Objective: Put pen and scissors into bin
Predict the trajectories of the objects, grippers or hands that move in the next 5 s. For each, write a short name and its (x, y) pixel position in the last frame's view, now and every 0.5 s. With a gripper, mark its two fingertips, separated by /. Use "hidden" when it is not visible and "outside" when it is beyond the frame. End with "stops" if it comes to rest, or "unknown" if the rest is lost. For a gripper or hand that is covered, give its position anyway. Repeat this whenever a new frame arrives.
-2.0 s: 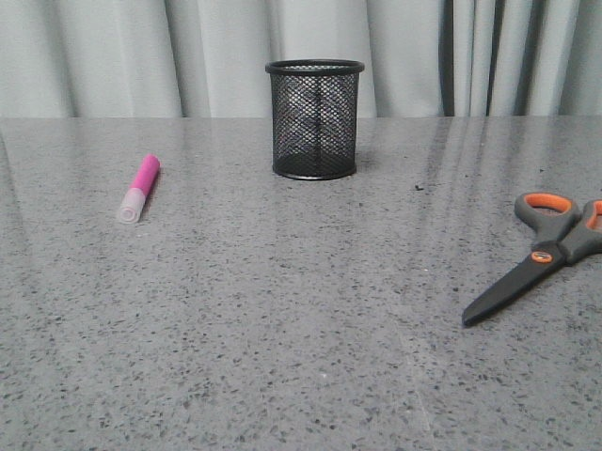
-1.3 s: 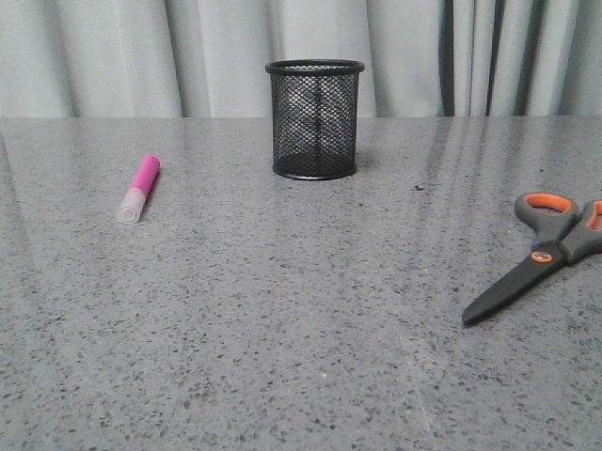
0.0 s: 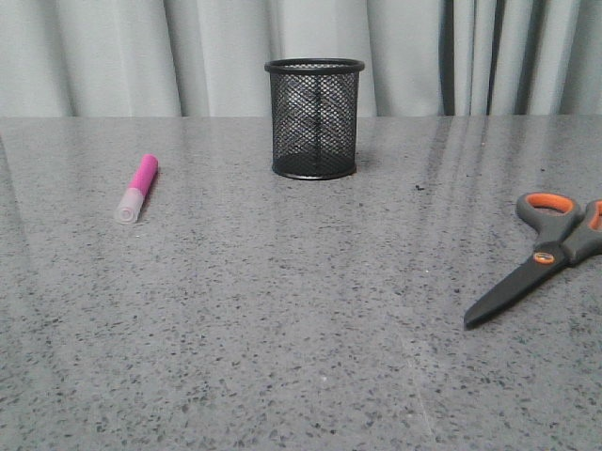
pink pen: (137, 189) (139, 189) (139, 189) (153, 167) (188, 111) (222, 81) (254, 89) (287, 98) (301, 102) stops
robot's left gripper: outside outside (54, 83)/(91, 69) (132, 175)/(167, 164) (153, 179)/(163, 177) outside outside outside outside outside outside
robot's right gripper: outside outside outside outside outside outside outside outside outside outside (559, 182)/outside

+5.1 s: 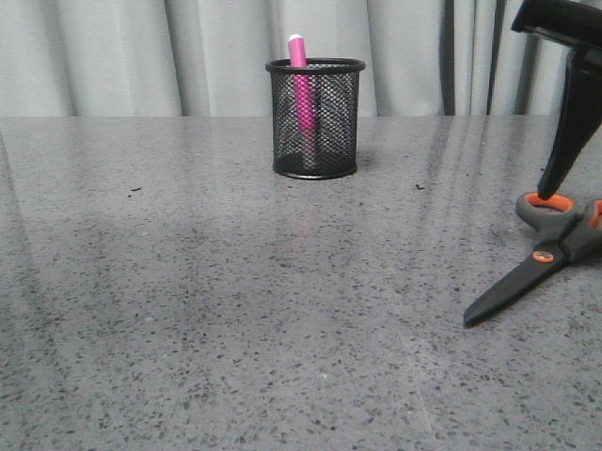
grey and orange scissors: (546, 250) (546, 250) (546, 250) (515, 214) (437, 125) (360, 36) (330, 32) (325, 65) (310, 67) stops
robot's right gripper: (557, 191)/outside (565, 220)/outside (524, 230)/outside (549, 258)/outside (531, 162)/(561, 166) outside (325, 31)/(342, 31) outside outside stops

